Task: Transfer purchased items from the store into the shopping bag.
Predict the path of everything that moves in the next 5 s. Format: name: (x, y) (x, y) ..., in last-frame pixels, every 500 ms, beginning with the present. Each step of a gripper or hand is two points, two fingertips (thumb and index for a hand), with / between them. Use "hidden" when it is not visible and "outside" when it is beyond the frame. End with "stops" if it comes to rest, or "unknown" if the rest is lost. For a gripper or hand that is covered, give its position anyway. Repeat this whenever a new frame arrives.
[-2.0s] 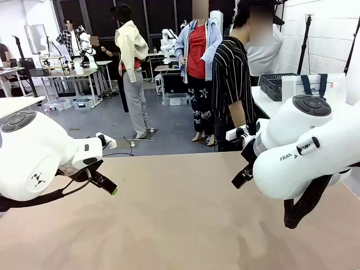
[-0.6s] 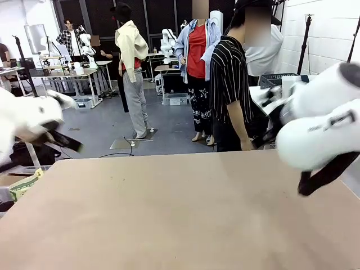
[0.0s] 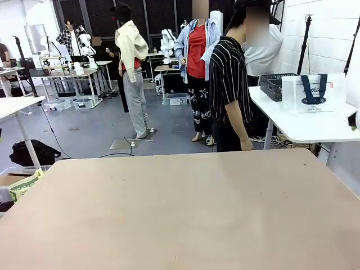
white shopping bag with navy handles: (314, 94) (314, 94) (314, 94) (313, 93) (306, 89) (275, 88) (241, 100) (221, 113) (201, 127) (184, 142) (184, 158)
hand on the left: (253, 150)/(249, 157) (271, 102)/(273, 107) (287, 96)/(297, 97) (284, 97)/(293, 99) (277, 96)/(285, 100) (245, 93)/(253, 98) (218, 98)/(224, 103) (203, 106)/(207, 112) (189, 114)/(190, 121) (177, 122)/(175, 131) (171, 135)/(169, 143)
hand on the right: outside outside outside outside outside (243, 129)/(246, 133) (239, 134)/(243, 137) (237, 141)/(240, 145) (234, 148)/(238, 153) (232, 154)/(235, 159) (228, 154)/(231, 160)
robot's right gripper: outside/(355, 129) outside outside stops

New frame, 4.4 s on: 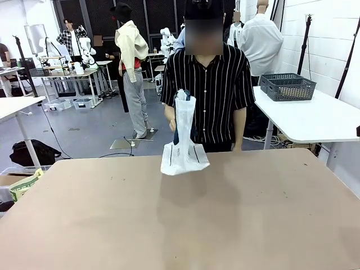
white shopping bag with navy handles: (184, 138) (184, 155) (183, 172) (183, 188) stops
hand on the left: (178, 120)/(176, 129) (172, 132)/(170, 140) (166, 145)/(164, 152) (160, 157)/(157, 164) (159, 158)/(157, 164) (159, 158)/(156, 164) (163, 159)/(161, 164) (176, 157)/(173, 163) outside outside outside
hand on the right: (232, 154)/(236, 159) (228, 154)/(232, 160) (224, 154)/(228, 160) (220, 155)/(224, 160) (220, 153)/(224, 159) (220, 152)/(224, 157) (220, 150)/(224, 154) (220, 145)/(223, 148) outside outside outside
robot's left gripper: outside outside outside outside (50, 109)/(23, 104) (124, 86)/(103, 83) (127, 91)/(106, 90) (164, 101)/(144, 101) (190, 109)/(170, 110) (199, 121)/(179, 122) (196, 125)/(176, 126)
robot's right gripper: outside outside outside outside (356, 107)/(326, 108) (274, 83)/(249, 81) (275, 84)/(250, 82) (234, 116)/(211, 117) (219, 146)/(195, 145) (223, 147)/(200, 148) (230, 147)/(207, 149)

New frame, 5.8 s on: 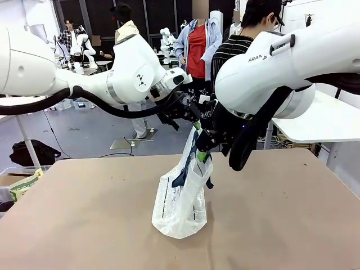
white shopping bag with navy handles: (183, 188) (182, 189) (182, 189) (182, 188) (184, 184) (179, 176) (166, 172) (158, 173) (162, 172) stops
dark gray plastic basket: hidden hidden (286, 88) (283, 90) (280, 91) (278, 93) (275, 94) hidden (235, 123) (227, 134) (231, 143)
robot's left gripper: (199, 128)/(179, 129) (202, 135)/(182, 137) (196, 141)/(177, 141) (194, 142)/(178, 142) (188, 142)/(182, 142) (169, 138)/(168, 138) (126, 145)/(126, 145) (114, 145)/(114, 145) (133, 140)/(133, 140) stops
robot's right gripper: (223, 155)/(200, 159) (222, 158)/(199, 161) (221, 155)/(198, 157) (216, 160)/(197, 162) (206, 163)/(199, 164) (204, 161)/(204, 161) (210, 162)/(210, 162) (204, 161)/(203, 161) (193, 157)/(193, 157) (197, 158)/(197, 159) (197, 158)/(197, 158)

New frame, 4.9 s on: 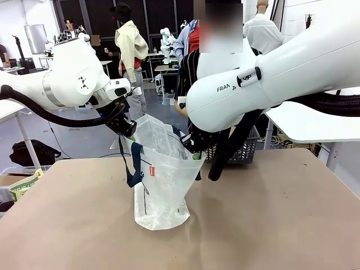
dark gray plastic basket: (231, 140) (233, 156) (235, 168) stops
brown spiral notebook: hidden hidden (227, 168) (227, 168) (227, 168) (227, 168) (227, 168) (225, 157) (208, 134) (169, 115) (170, 130)
hand on the left: outside outside outside outside outside outside outside (226, 149)/(224, 157) (212, 123)/(208, 131) (184, 94)/(178, 102) (179, 106)/(173, 115)
hand on the right: outside outside (249, 136)/(255, 142) (249, 134)/(253, 138) (249, 134)/(254, 139) (249, 135)/(254, 140) (251, 136)/(257, 144) (251, 136)/(260, 148) stops

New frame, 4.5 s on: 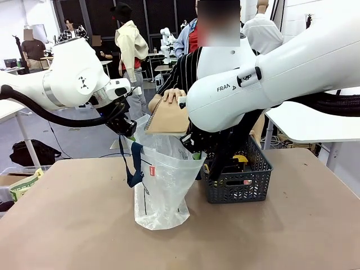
brown spiral notebook: (169, 115) (170, 130) (170, 145) (171, 159) (172, 164) (174, 170) (175, 175) stops
black and yellow tool: (232, 181) (232, 181) (232, 181) (232, 181) (232, 181) (232, 181) (232, 181) (232, 180) (232, 180) hidden (176, 132)
hand on the left: (184, 94)/(178, 102) (179, 106)/(173, 115) (173, 117)/(168, 128) (174, 129)/(169, 141) (198, 142)/(194, 153) (223, 156)/(219, 165) (240, 168)/(237, 175) (235, 171)/(229, 179) (236, 171)/(229, 178) outside (185, 111)/(181, 121)

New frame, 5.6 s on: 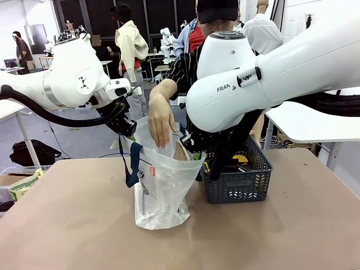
black stapler: (229, 165) (229, 165) (229, 165) (229, 165) hidden (166, 116) hidden hidden hidden hidden hidden
hand on the left: (175, 132)/(168, 145) (201, 125)/(194, 131) (237, 167)/(221, 170) (241, 168)/(223, 170) outside (172, 112)/(156, 121) (172, 118)/(157, 126) (172, 127)/(159, 136) outside (242, 165)/(236, 168) (242, 165)/(236, 168)

